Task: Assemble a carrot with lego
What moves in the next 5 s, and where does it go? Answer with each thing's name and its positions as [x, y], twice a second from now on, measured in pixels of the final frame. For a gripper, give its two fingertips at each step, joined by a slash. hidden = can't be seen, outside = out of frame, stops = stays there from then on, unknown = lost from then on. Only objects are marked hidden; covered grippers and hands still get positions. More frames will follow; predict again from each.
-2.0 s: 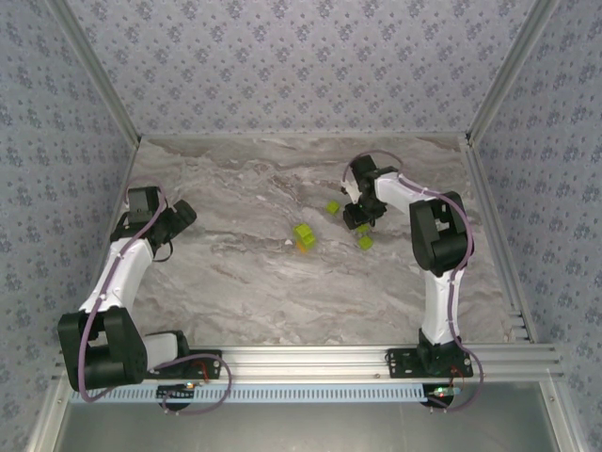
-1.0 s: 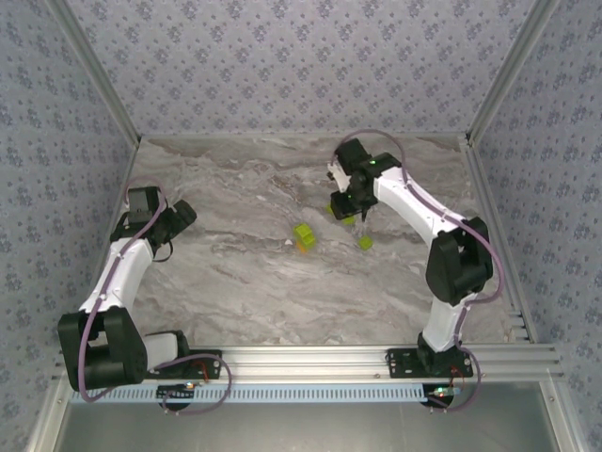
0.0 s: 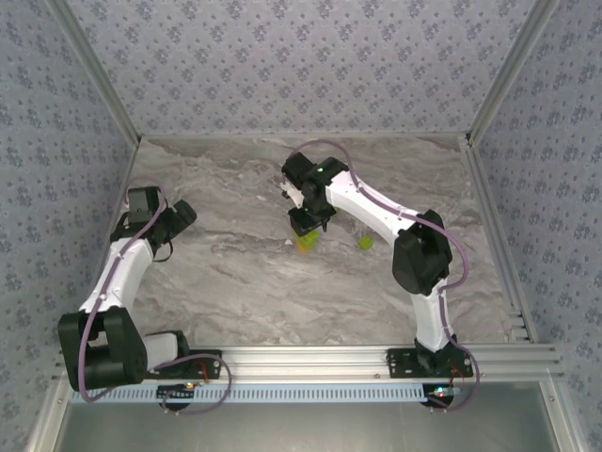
green and orange lego stack: [304, 238] [305, 239] [304, 239] [304, 239] [305, 239] [305, 240] [304, 245] [286, 255] [277, 267] [279, 274] [279, 275]
long green lego brick: [308, 234] [307, 233] [306, 232] [304, 232] [304, 233] [304, 234] [303, 239] [285, 250] [277, 260] [277, 267] [278, 266]
robot's right gripper: [302, 232]/[310, 227] [301, 232]/[310, 227] [299, 230]/[308, 225] [299, 230]/[308, 225] [299, 233]/[308, 227] [299, 233]/[308, 228] [302, 234]/[310, 227] [278, 247]/[280, 236] [273, 258]/[274, 247] [276, 265]/[276, 254] [278, 273]/[279, 256]

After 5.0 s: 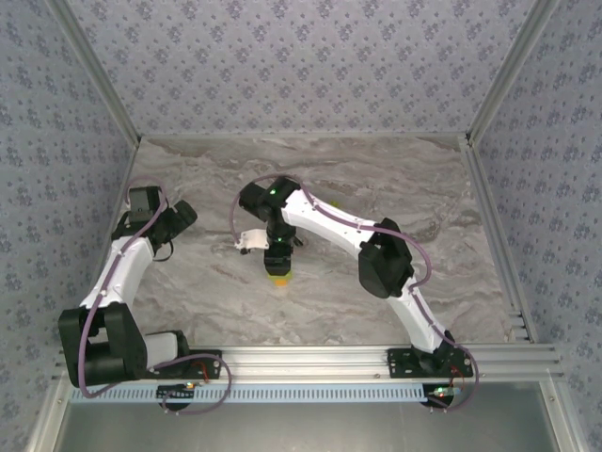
robot's right gripper: [278, 273]/[279, 256] [274, 265]/[275, 241] [319, 233]/[338, 213] [347, 244]/[372, 236] [357, 251]/[383, 250] [353, 247]/[373, 247] [358, 246]/[368, 246] [319, 255]/[327, 251] [302, 265]/[314, 252] [326, 259]/[344, 248] [347, 243]/[372, 238]

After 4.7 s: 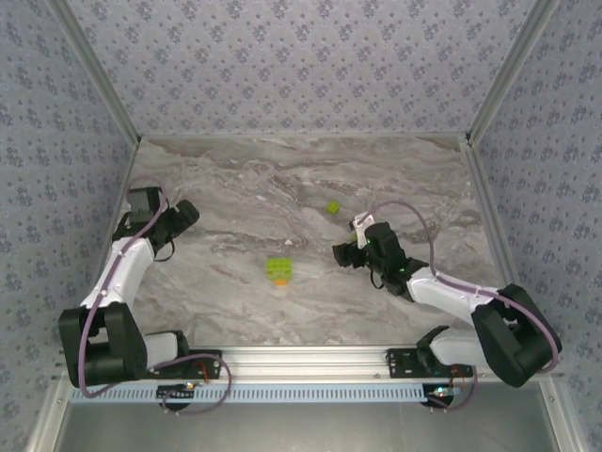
small green lego brick: [357, 238] [357, 238] hidden hidden hidden hidden hidden [323, 232] stops
robot's left gripper: [167, 233]/[190, 213] [167, 233]/[190, 213] [167, 233]/[190, 213] [167, 233]/[190, 213] [167, 233]/[191, 213] [200, 230]/[225, 220] [236, 233]/[263, 239] [254, 252]/[278, 270] [261, 257]/[284, 277] [267, 258]/[287, 278] [274, 258]/[291, 276]
robot's right gripper: [337, 245]/[361, 236] [348, 244]/[373, 241] [346, 241]/[367, 238] [351, 237]/[362, 236] [344, 241]/[354, 238] [316, 236]/[322, 230] [314, 239]/[318, 232] [314, 242]/[318, 235] stops

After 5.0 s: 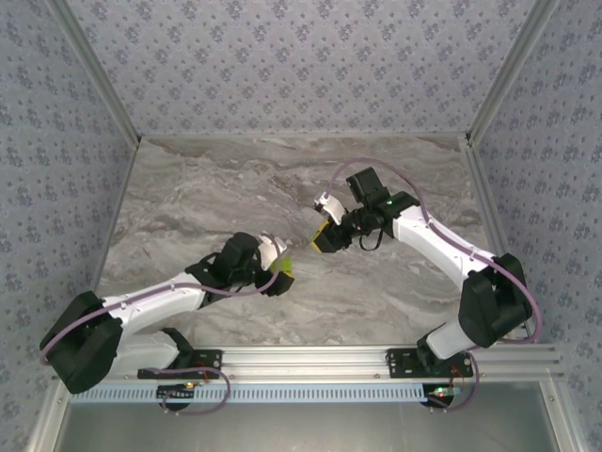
green and orange lego stack: [279, 275] [281, 275] [283, 274] [284, 274] [285, 274] [287, 274] [290, 276] stops
robot's left gripper: [274, 258]/[291, 276] [280, 262]/[293, 276] [277, 264]/[292, 279] [281, 265]/[292, 276] [282, 267]/[293, 278] [282, 266]/[290, 274] [279, 263]/[293, 278] [283, 270]/[295, 284] stops

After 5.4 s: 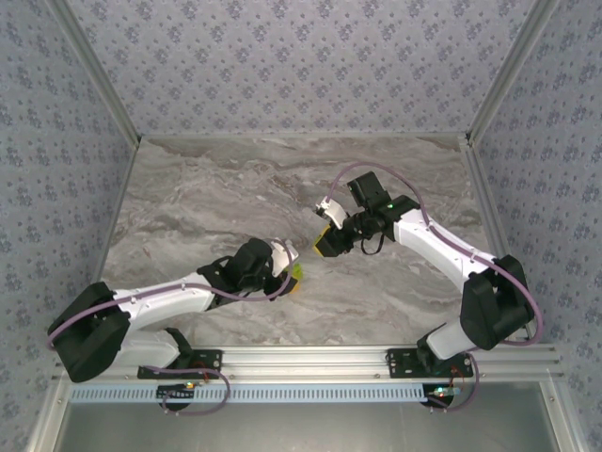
green and orange lego stack: [293, 279] [294, 285] [298, 288] [302, 292] [305, 294] [304, 295] [303, 297] [300, 300] stops
long green lego brick: [289, 269] [291, 274] [294, 275] [298, 277] [300, 278] [300, 279] [300, 280] [297, 283] stops
small green lego brick: [324, 236] [325, 239] [319, 244] [312, 249] [307, 253] [306, 256] [304, 259] [302, 264] [302, 265] [300, 267] [299, 269]
robot's left gripper: [288, 270]/[295, 278] [290, 275]/[296, 283] [292, 273]/[297, 280] [301, 276]/[304, 283] [302, 279]/[304, 285] [302, 279]/[304, 286] [301, 282]/[302, 288] [298, 285]/[300, 291] [297, 285]/[299, 291] [296, 287]/[298, 294] [294, 290]/[296, 296]
robot's right gripper: [314, 249]/[318, 242] [316, 250]/[320, 243] [314, 254]/[316, 247] [304, 260]/[304, 253] [305, 263]/[305, 256] [306, 267]/[304, 261] [303, 271]/[302, 264] [302, 275]/[301, 269] [302, 275]/[300, 269] [300, 279]/[299, 272] [299, 281]/[298, 274]

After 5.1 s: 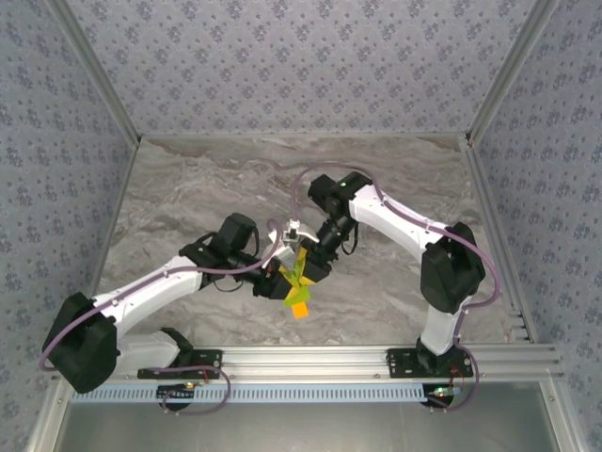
green and orange lego stack: [297, 300] [289, 277] [280, 254] hidden hidden hidden hidden hidden hidden hidden hidden
long green lego brick: [293, 282] [287, 262] [281, 241] hidden hidden hidden hidden hidden hidden hidden hidden
small green lego brick: [298, 269] [291, 250] [284, 231] hidden hidden hidden [244, 218] [243, 219] [243, 222] stops
robot's left gripper: [295, 285]/[297, 291] [299, 277]/[301, 284] [273, 245]/[282, 250] [242, 224]/[252, 220] [243, 238]/[255, 229] [244, 239]/[258, 229] [248, 241]/[267, 228] [250, 241]/[269, 228] [256, 245]/[275, 233] [266, 244]/[286, 232] [274, 240]/[295, 230]
robot's right gripper: [301, 283]/[299, 273] [311, 255]/[312, 233] [338, 210]/[361, 195] [362, 212]/[392, 211] [342, 216]/[370, 211] [327, 219]/[350, 207] [324, 209]/[345, 198] [322, 213]/[341, 203] stops

